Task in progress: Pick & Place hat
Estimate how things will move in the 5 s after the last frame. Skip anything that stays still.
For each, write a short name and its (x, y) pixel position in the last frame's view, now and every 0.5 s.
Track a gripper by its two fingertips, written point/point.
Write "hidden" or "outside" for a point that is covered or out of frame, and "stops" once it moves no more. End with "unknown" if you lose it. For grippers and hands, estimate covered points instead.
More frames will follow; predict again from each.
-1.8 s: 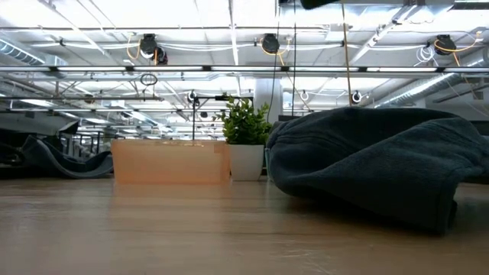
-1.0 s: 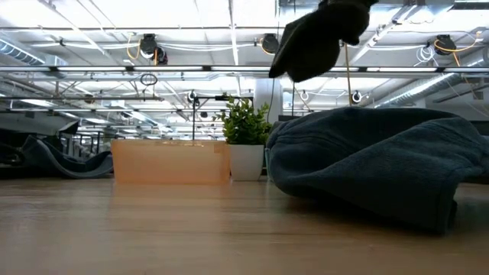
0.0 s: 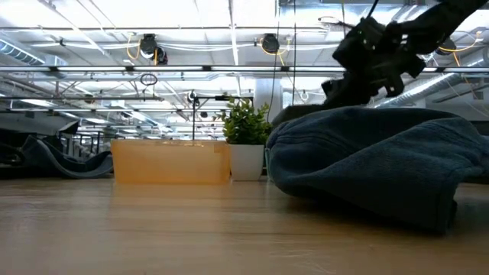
robot's right gripper: (321, 100)/(321, 100) (325, 113)/(324, 114) (330, 97)/(321, 101) (332, 95)/(319, 100) (335, 49)/(328, 62) outside outside outside outside outside outside

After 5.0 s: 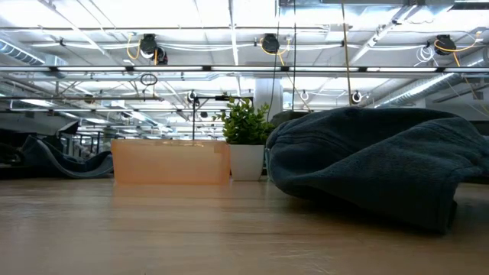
navy denim cap: (384, 166) (384, 166) (385, 166) (394, 166) (414, 163) (424, 167) stops
grey-blue cap: hidden hidden hidden hidden hidden hidden hidden (455, 5) (378, 5) (309, 6) (270, 3)

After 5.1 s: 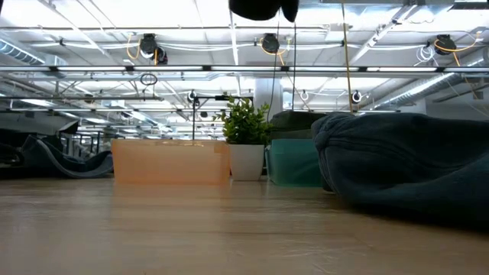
grey-blue cap: (263, 2) (263, 1) (260, 3) (252, 2) (241, 1) (231, 1) (208, 0) hidden (186, 38) (178, 70) (175, 106)
robot's left gripper: outside outside outside outside outside outside outside outside (175, 20)/(175, 20) (165, 53)/(165, 53) (161, 91)/(161, 91)

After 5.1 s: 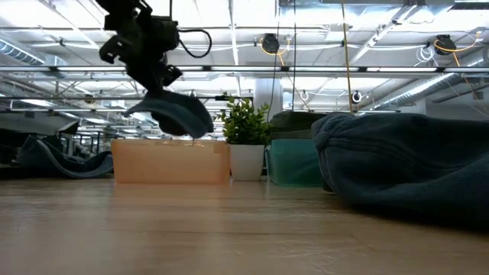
grey-blue cap: (174, 114) (176, 133) (179, 153) (180, 161) stops
robot's left gripper: (161, 95)/(161, 95) (171, 112)/(171, 112) (174, 138)/(174, 138) (179, 141)/(172, 139) (178, 144)/(170, 137) (177, 136)/(169, 125) (172, 91)/(167, 66) (188, 20)/outside outside outside outside
robot's right gripper: outside outside outside outside outside outside outside outside outside/(294, 5) (390, 63)/(342, 79) (363, 88)/(315, 98)

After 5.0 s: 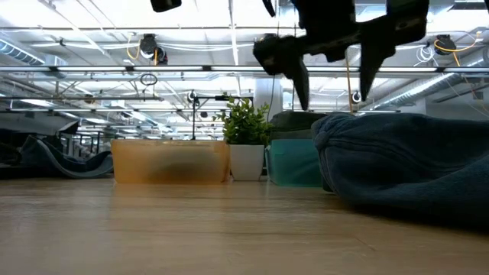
navy denim cap: (425, 168) (426, 170) (421, 170) (386, 142) (321, 101) (277, 50) (250, 4) (239, 1) (230, 1) (227, 2) (216, 3)
robot's right gripper: (362, 87)/(314, 97) (364, 120)/(329, 125) (348, 123)/(347, 123) (344, 76)/(344, 76) (328, 36)/(328, 36) outside outside outside outside stops

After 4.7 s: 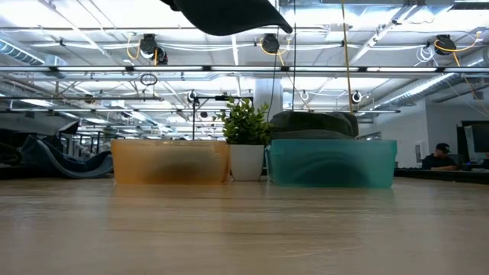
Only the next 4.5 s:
navy denim cap: (228, 2) (206, 3) (181, 5) (173, 48) (179, 71) (184, 88) (186, 95) (186, 109) (186, 130) (180, 137)
robot's left gripper: outside outside outside outside (182, 24)/(182, 24) (191, 44)/(190, 44) (192, 49)/(191, 48) (183, 74)/(183, 74) (189, 109)/(189, 109) (176, 130)/(176, 130)

